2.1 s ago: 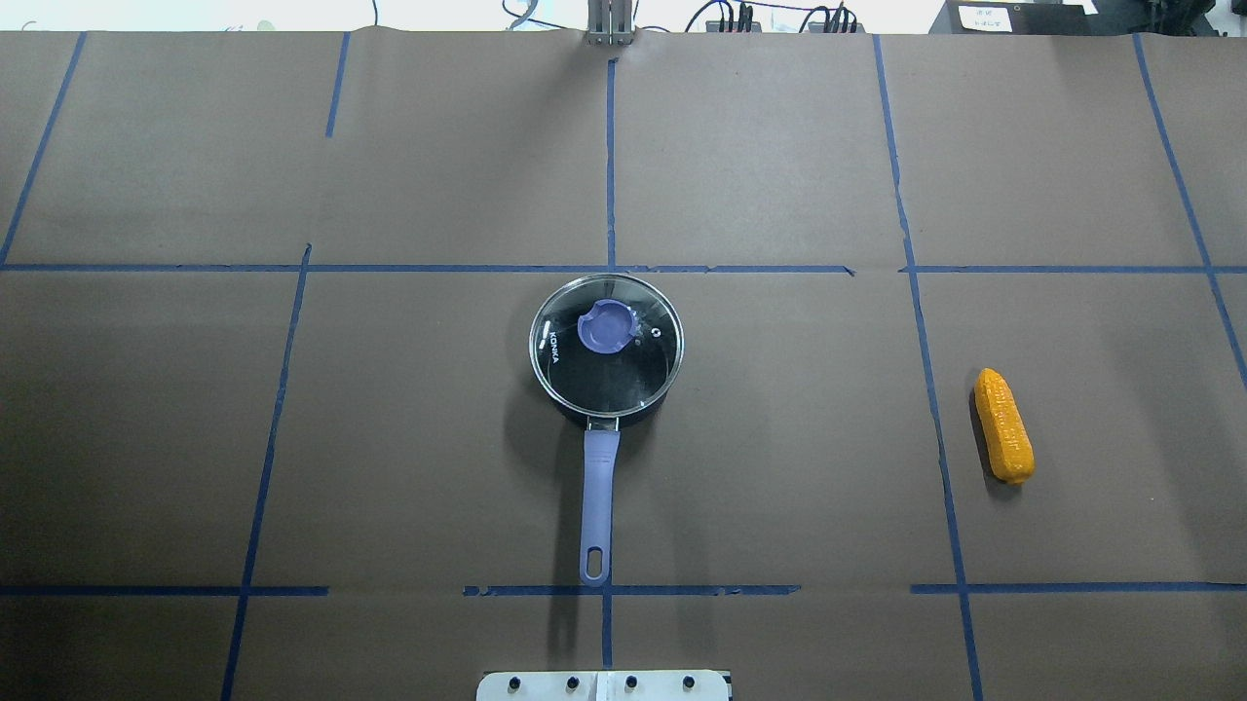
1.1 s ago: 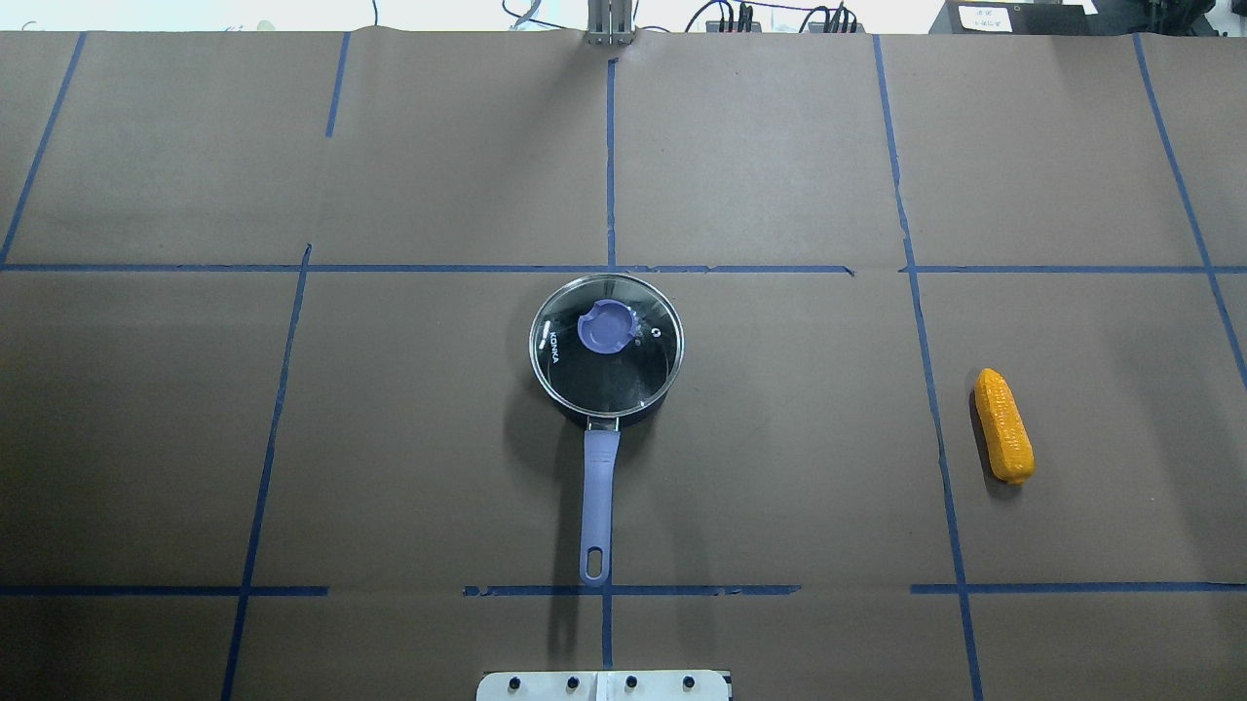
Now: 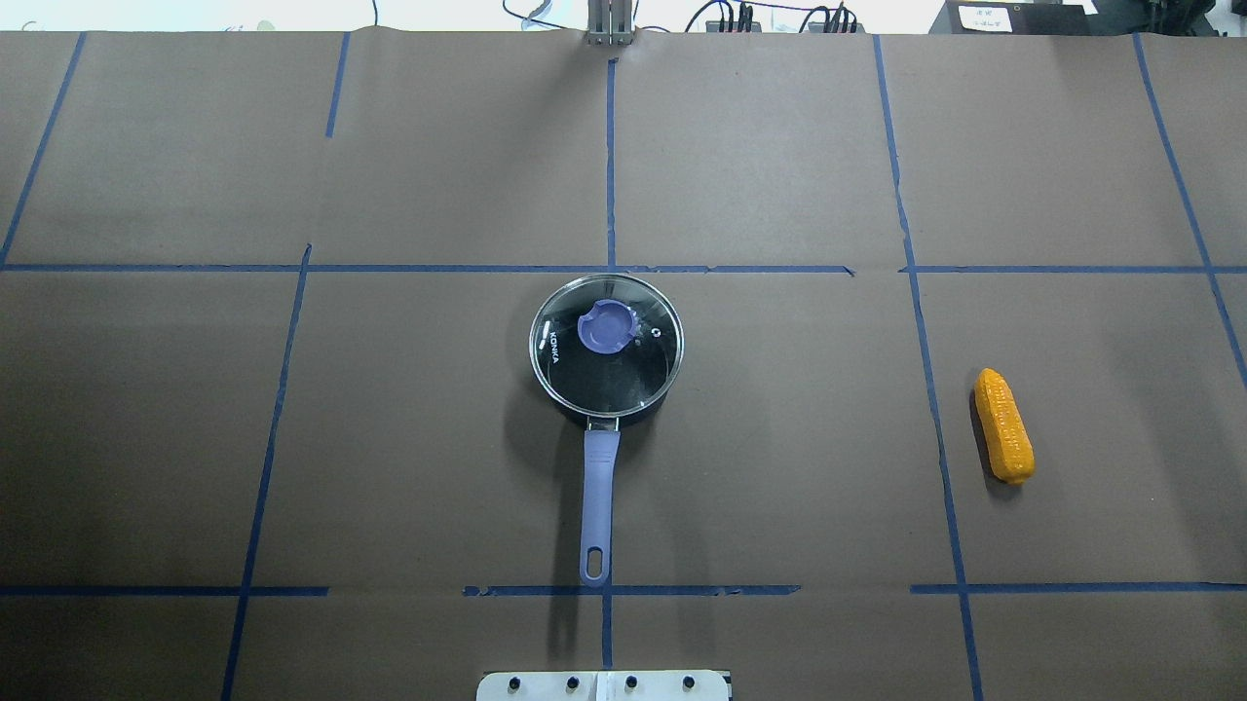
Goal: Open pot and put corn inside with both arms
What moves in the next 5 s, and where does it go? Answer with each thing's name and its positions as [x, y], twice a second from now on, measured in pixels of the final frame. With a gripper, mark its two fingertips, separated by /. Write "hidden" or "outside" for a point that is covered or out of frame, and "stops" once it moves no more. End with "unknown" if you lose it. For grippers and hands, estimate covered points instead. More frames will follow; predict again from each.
glass lid with blue knob: [606, 345] [606, 345] [606, 345] [606, 345] [606, 345] [606, 345] [605, 345] [568, 340] [507, 332] [360, 370] [336, 387]
robot's left gripper: outside [32, 266]/[114, 263] [367, 337]/[455, 326] [523, 322]/[608, 306] [568, 329]/[646, 306] [573, 332]/[649, 308] [565, 341]/[639, 318] [580, 338]/[633, 320] [489, 314]/[549, 297] [324, 362]/[381, 358] [304, 378]/[358, 374]

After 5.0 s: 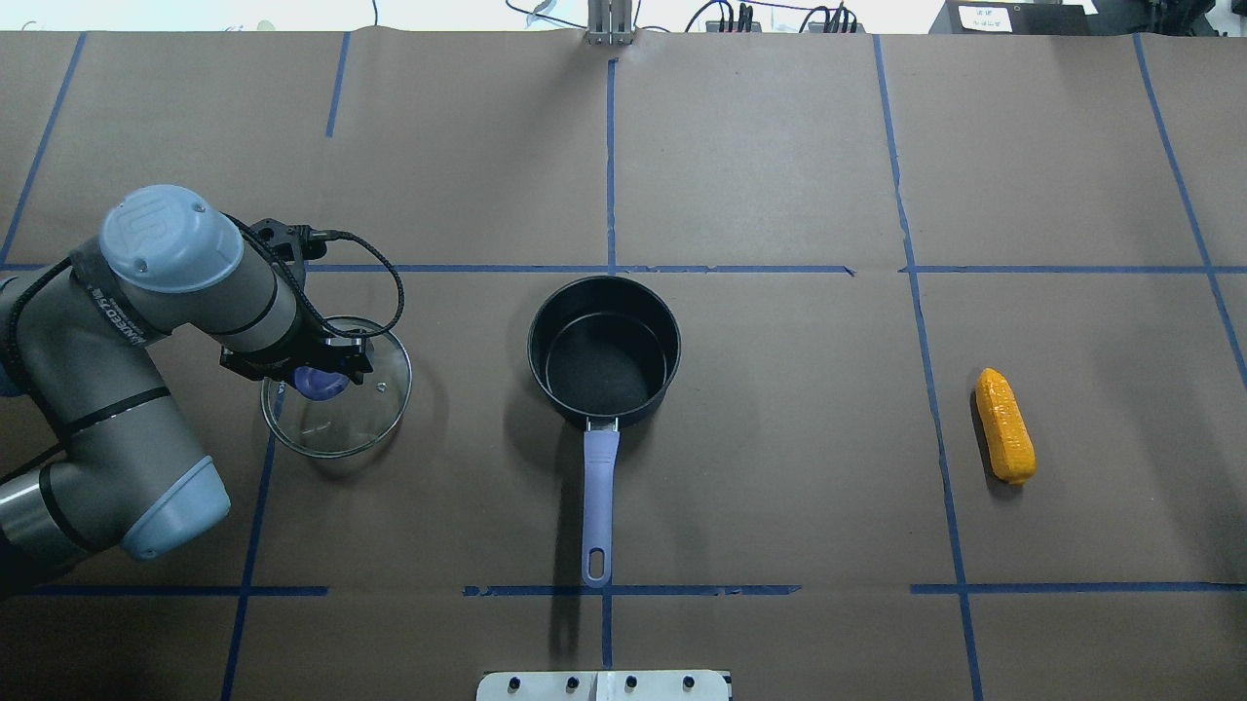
yellow corn cob: [1003, 425] [1003, 425] [1003, 425] [1003, 425] [1003, 425] [966, 415] [921, 404] [753, 359] [634, 347] [615, 348] [604, 358]
robot's left gripper: [304, 378]/[358, 374] [293, 386]/[362, 380] [221, 361]/[299, 352] [123, 340]/[204, 333] [116, 338]/[198, 331] [113, 339]/[196, 332] [111, 339]/[194, 332] [106, 341]/[189, 333] stops
robot's right gripper: outside outside [1124, 350]/[1192, 353] [1016, 393]/[1087, 399] [985, 421]/[1050, 424] [981, 425]/[1025, 426] [925, 412]/[952, 412] [709, 342]/[739, 350] [616, 331]/[646, 341] [603, 330]/[635, 341] [634, 319]/[707, 344]

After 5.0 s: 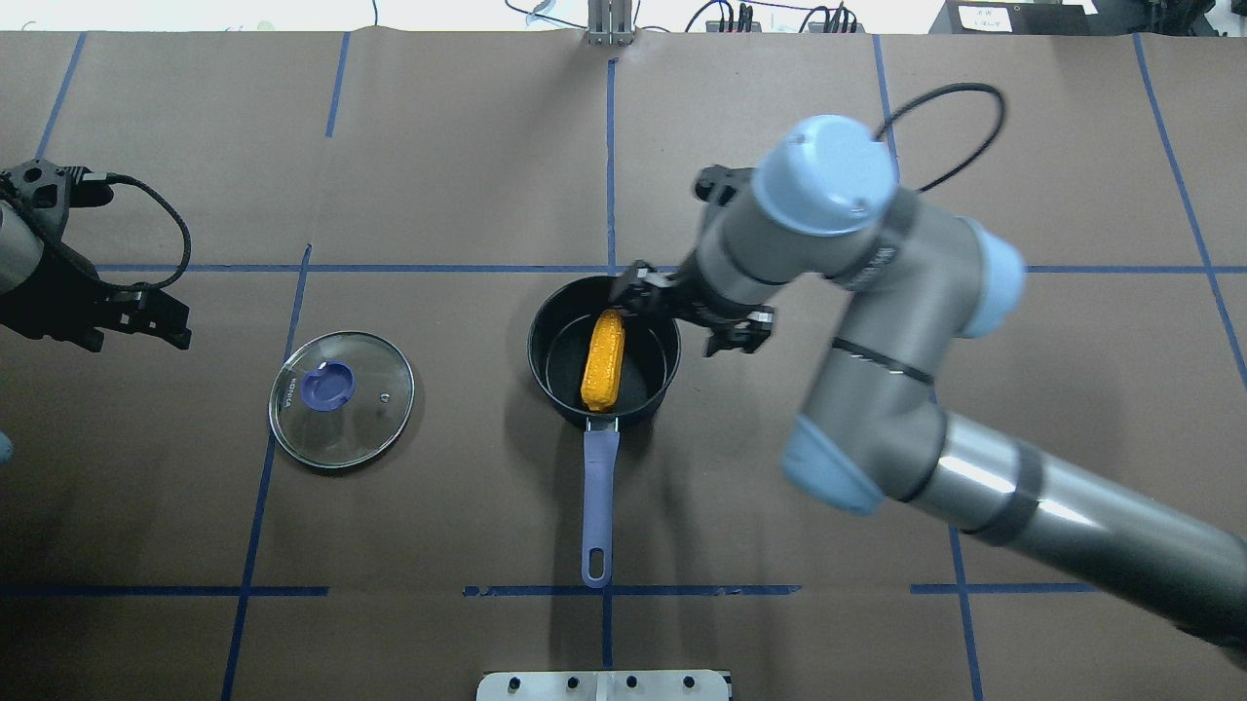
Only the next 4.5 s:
robot's left gripper: [99, 342]/[181, 340] outside/[59, 323] outside outside outside outside outside stops
robot's right gripper: [637, 319]/[711, 344] [917, 331]/[993, 342] [1222, 344]/outside outside outside outside outside outside outside outside

